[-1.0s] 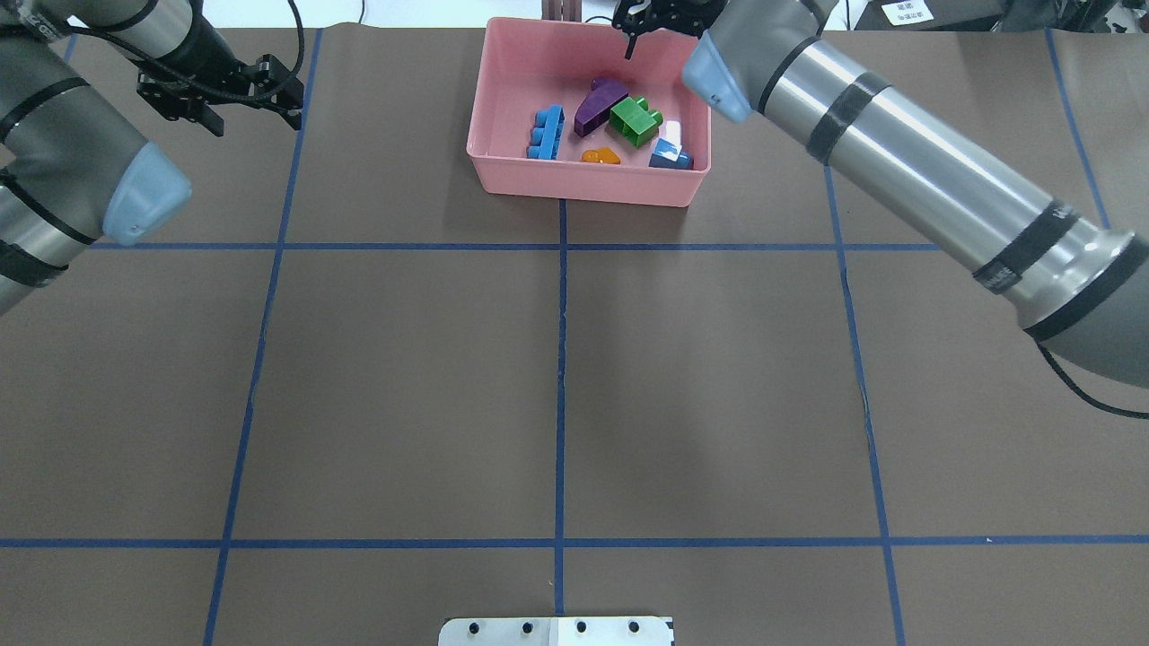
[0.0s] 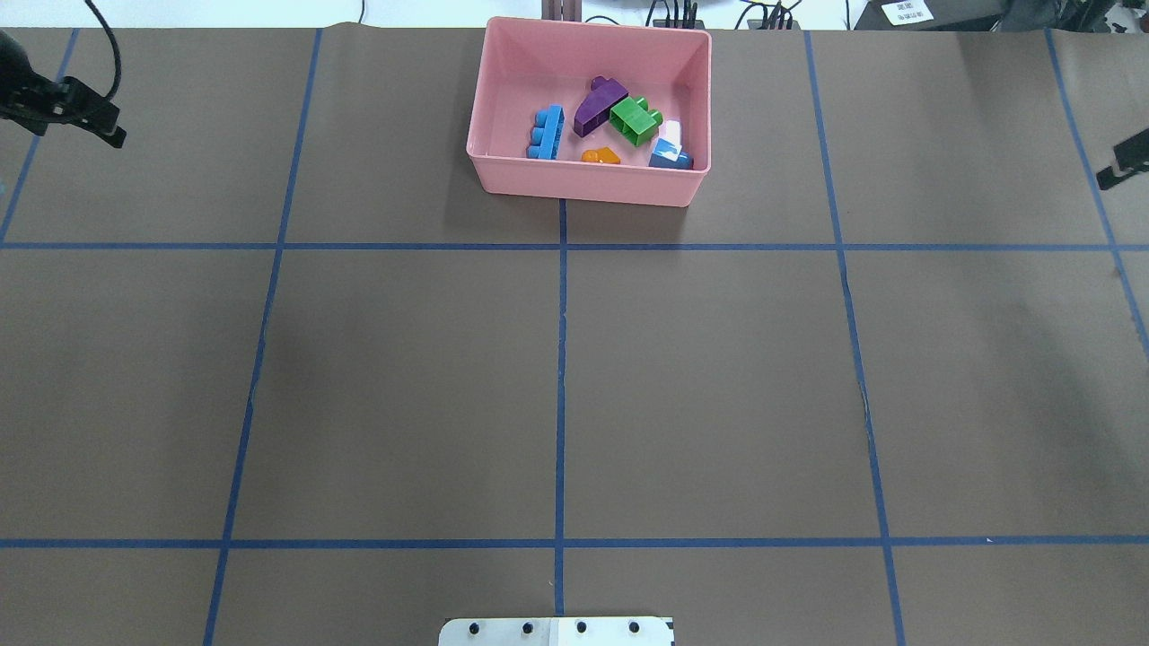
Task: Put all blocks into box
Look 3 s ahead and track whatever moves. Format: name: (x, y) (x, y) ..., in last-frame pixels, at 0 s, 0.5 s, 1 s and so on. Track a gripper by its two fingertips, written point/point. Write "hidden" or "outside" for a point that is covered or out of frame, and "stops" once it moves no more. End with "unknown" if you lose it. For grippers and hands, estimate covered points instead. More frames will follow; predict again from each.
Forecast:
robot's left gripper: (47, 131)/(117, 143) outside outside outside stops
robot's right gripper: (1099, 184)/outside outside outside outside outside stops

